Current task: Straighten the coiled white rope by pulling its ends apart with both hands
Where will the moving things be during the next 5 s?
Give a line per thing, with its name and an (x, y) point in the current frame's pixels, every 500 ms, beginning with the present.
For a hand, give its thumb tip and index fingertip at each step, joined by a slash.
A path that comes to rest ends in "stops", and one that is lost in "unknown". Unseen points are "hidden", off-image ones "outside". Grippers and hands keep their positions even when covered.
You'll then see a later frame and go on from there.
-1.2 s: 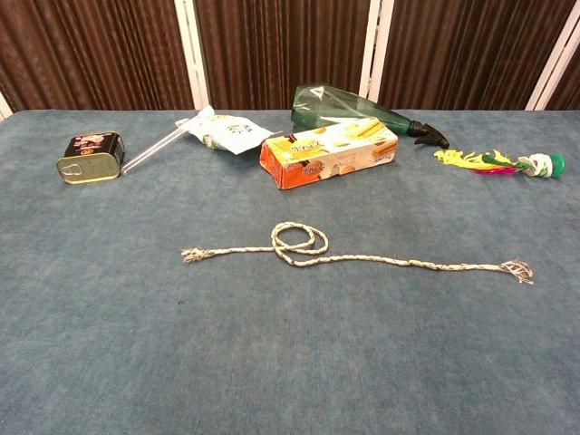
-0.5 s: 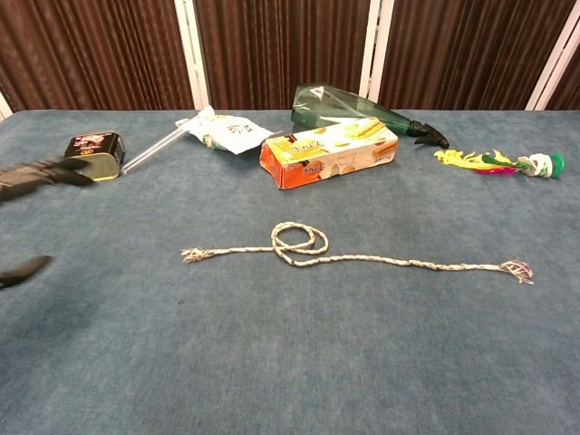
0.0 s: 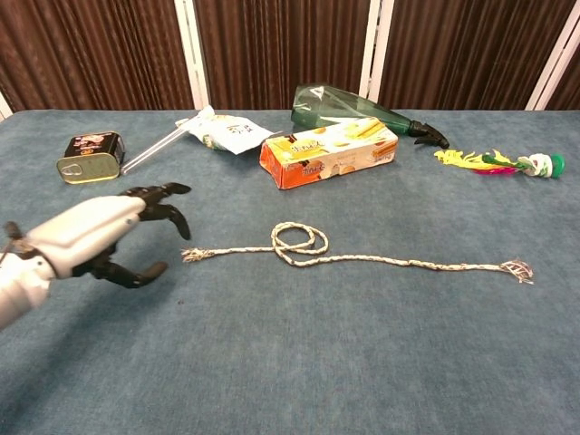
white braided rope: (349, 255) (349, 255) (349, 255) (345, 254) (331, 252) (326, 251) (325, 252) (324, 251) (323, 235) (322, 215) (321, 249)
left robot hand: (165, 266)/(188, 237) (194, 261)/(211, 238) (197, 261)/(205, 251) (189, 251)/(193, 245) (156, 238)/(159, 232) (147, 235)/(150, 229) (144, 235)/(147, 228) (140, 234)/(143, 226) (89, 222)/(92, 215) (26, 209)/(29, 202) (25, 228)/(29, 221)
right robot hand: outside outside outside outside (545, 283)/(507, 242) (509, 269)/(493, 254) (507, 273)/(498, 263) (510, 271)/(505, 264) outside outside outside

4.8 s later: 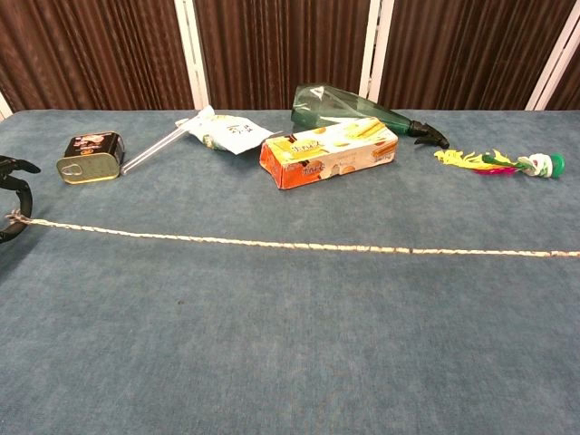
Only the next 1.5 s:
left robot hand: (22, 224)/(25, 217) (31, 235)/(34, 228) (22, 242)/(12, 201) outside

